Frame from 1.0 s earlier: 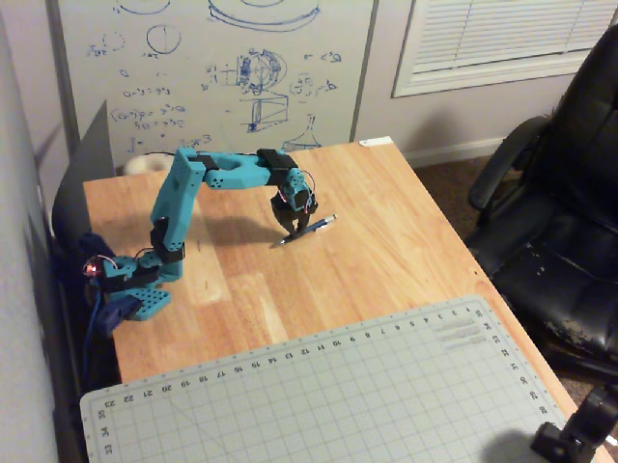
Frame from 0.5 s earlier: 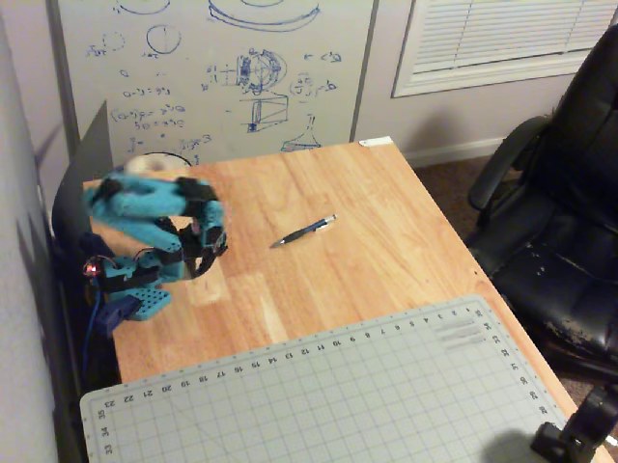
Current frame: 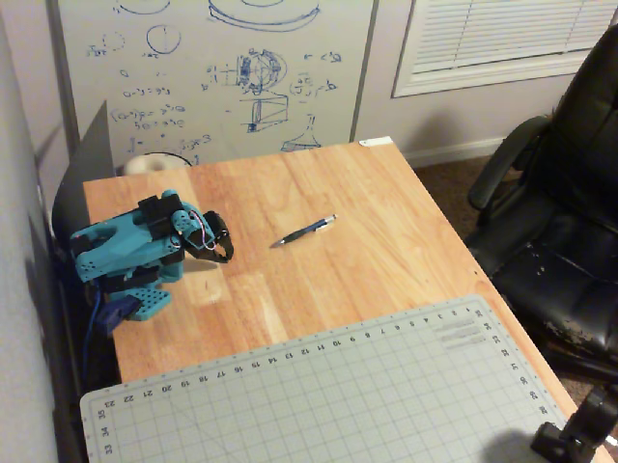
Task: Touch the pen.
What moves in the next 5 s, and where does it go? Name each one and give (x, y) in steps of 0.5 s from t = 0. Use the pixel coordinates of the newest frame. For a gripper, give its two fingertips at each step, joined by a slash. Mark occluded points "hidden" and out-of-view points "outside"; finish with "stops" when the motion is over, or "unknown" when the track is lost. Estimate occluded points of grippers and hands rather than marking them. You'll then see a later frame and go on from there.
robot gripper: (225, 261)/(229, 259) (225, 261)/(229, 259) (243, 246)/(247, 243) (261, 230)/(265, 227) (277, 223)/(280, 221) (289, 220)/(292, 219) (290, 228)/(294, 226) (291, 235)/(296, 233) (289, 239)/(293, 238) (287, 235)/(291, 235) (286, 232)/(290, 232)

